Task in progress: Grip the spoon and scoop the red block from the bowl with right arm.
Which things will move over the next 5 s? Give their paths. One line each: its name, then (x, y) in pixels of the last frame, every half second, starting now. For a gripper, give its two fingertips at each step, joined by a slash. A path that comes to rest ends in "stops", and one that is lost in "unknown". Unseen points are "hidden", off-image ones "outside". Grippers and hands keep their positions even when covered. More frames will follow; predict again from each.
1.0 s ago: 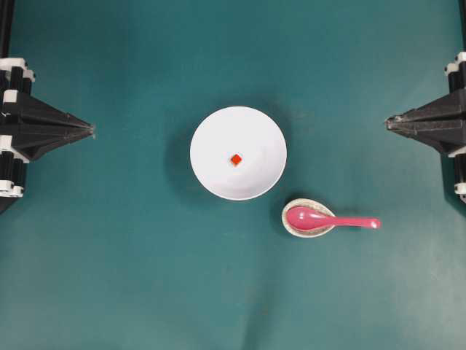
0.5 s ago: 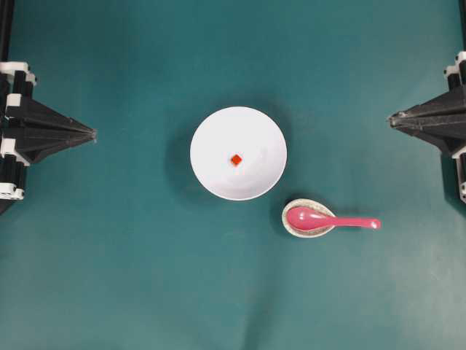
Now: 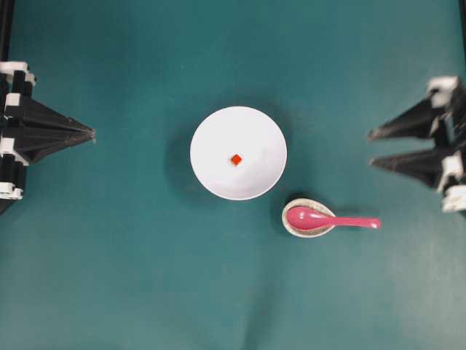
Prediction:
pink spoon: (328, 220) (328, 220) (328, 220) (327, 220) (325, 220) (317, 210) (300, 185) (283, 161) (265, 149) (246, 153) (249, 151)
small red block: (236, 160) (236, 160) (236, 160) (236, 160) (236, 160) (236, 160) (236, 160) (236, 160) (230, 157) (217, 150) (222, 149)
robot's right gripper: (381, 174)/(373, 127) (360, 226)/(355, 189) (359, 236)/(360, 200) (358, 239)/(359, 203) (358, 233)/(358, 209) (354, 233)/(354, 207) (322, 184)/(326, 162) (299, 170)/(304, 149) (294, 167)/(299, 143) (269, 163)/(274, 140) (253, 157)/(259, 135)

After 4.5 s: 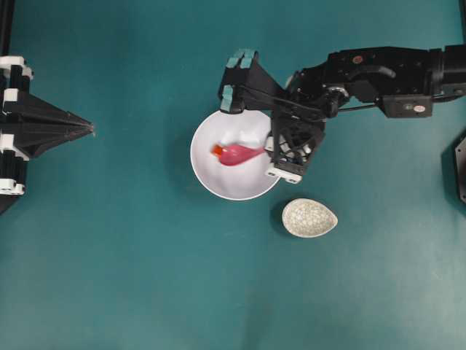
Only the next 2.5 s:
pink spoon: (246, 153) (249, 151) (253, 150) (269, 128) stops
small red block: (217, 150) (222, 149) (228, 147) (247, 123) stops
robot's right gripper: (269, 163)/(275, 140) (253, 157)/(259, 135) (276, 162)/(282, 139) (303, 146)/(307, 120) (311, 142)/(314, 114) (309, 142)/(312, 114)

